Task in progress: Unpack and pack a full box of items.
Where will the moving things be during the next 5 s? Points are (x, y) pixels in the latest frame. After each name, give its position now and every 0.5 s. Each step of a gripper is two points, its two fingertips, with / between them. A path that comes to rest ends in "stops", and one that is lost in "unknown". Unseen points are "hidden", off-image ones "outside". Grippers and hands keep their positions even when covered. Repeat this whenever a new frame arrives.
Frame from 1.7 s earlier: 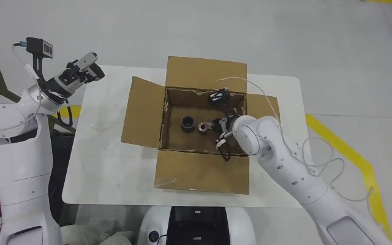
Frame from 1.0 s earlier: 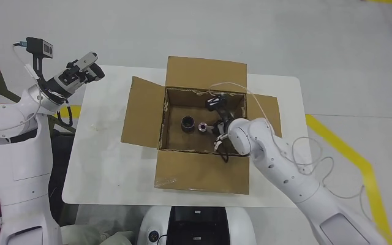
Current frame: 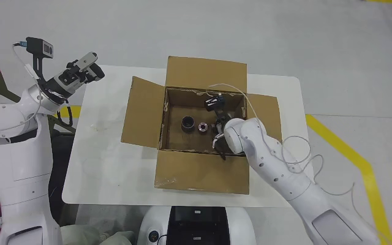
tall dark metal tube: (218, 125) (221, 119) (223, 113) (225, 110) (236, 105) (275, 96) (317, 114) (308, 120) (298, 127) (290, 131) (290, 132)
robot's right gripper: (211, 126)/(226, 120) (210, 117)/(223, 111) (215, 109)/(231, 102) (217, 109)/(233, 103) (218, 107)/(234, 101) (264, 93)/(283, 92) (309, 108)/(328, 112) (302, 117)/(319, 122) (290, 119)/(305, 123) (283, 124)/(297, 128) (282, 126)/(296, 130)

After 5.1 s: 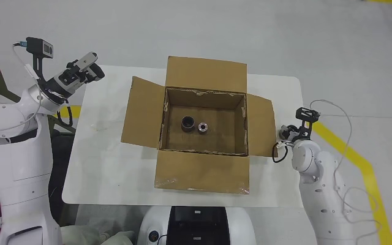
robot's right gripper: (282, 126)/(296, 130) (279, 122)/(307, 131) (288, 105)/(324, 111) (266, 93)/(308, 92) (222, 118)/(256, 106) (205, 132)/(235, 116) (202, 134)/(231, 117) (192, 140)/(218, 118) (187, 143)/(206, 123) (191, 144)/(209, 124) (192, 141)/(212, 121)

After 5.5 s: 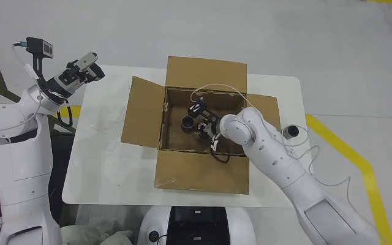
small silver metal cylinder: (203, 128) (202, 119) (207, 121) (210, 126) (211, 127) (210, 127) (209, 122) (208, 118) (208, 118) (208, 118) (231, 120)
robot's right gripper: (192, 136)/(205, 124) (196, 124)/(201, 120) (203, 124)/(207, 120) (207, 129)/(211, 125) (200, 135)/(221, 120) (200, 136)/(221, 122) (206, 126)/(211, 123) (202, 121)/(207, 117) (202, 122)/(208, 117) (202, 122)/(207, 117) (218, 120)/(224, 115)

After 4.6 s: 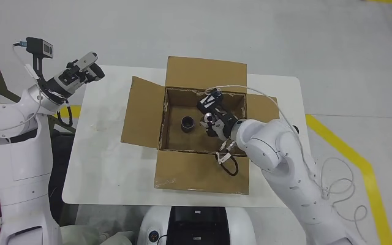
small silver metal cylinder: (208, 118) (237, 121) (271, 126) (288, 138) (306, 157) (299, 156) (292, 154) (288, 152) (287, 151) stops
robot's right gripper: (202, 122)/(207, 117) (224, 121)/(231, 116) (262, 127)/(269, 124) (280, 139)/(287, 136) (298, 157)/(305, 155) (293, 160)/(301, 159) (282, 156)/(289, 155) (282, 149)/(289, 148) (282, 147)/(289, 146) (278, 148)/(292, 147) (280, 141)/(305, 140)

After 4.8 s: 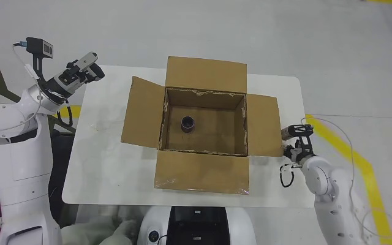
dark metal tube: (188, 124) (188, 124) (188, 124) (188, 124) (188, 124) (188, 124) (188, 124) (188, 124) (188, 123) (187, 119) (188, 116)
robot's right gripper: (278, 145)/(297, 144) (286, 127)/(315, 124) (266, 108)/(296, 102) (216, 121)/(240, 109) (196, 134)/(214, 121) (196, 135)/(214, 121) (184, 136)/(201, 115) (181, 136)/(200, 111) (180, 137)/(197, 113) (182, 127)/(189, 118) (182, 120)/(190, 110)

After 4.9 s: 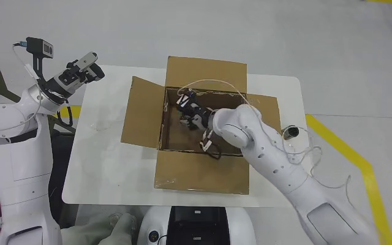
dark metal tube: (186, 115) (196, 119) (206, 123) (212, 125) (242, 125) (284, 132) (299, 149) (297, 170) (291, 178) (289, 173) (287, 168)
robot's right gripper: (181, 121)/(189, 111) (190, 126)/(200, 115) (205, 130)/(215, 120) (205, 130)/(215, 120) (234, 131)/(247, 121) (276, 134)/(290, 128) (299, 148)/(313, 144) (287, 174)/(300, 170) (285, 180)/(298, 177) (280, 173)/(293, 170) (279, 166)/(291, 164)

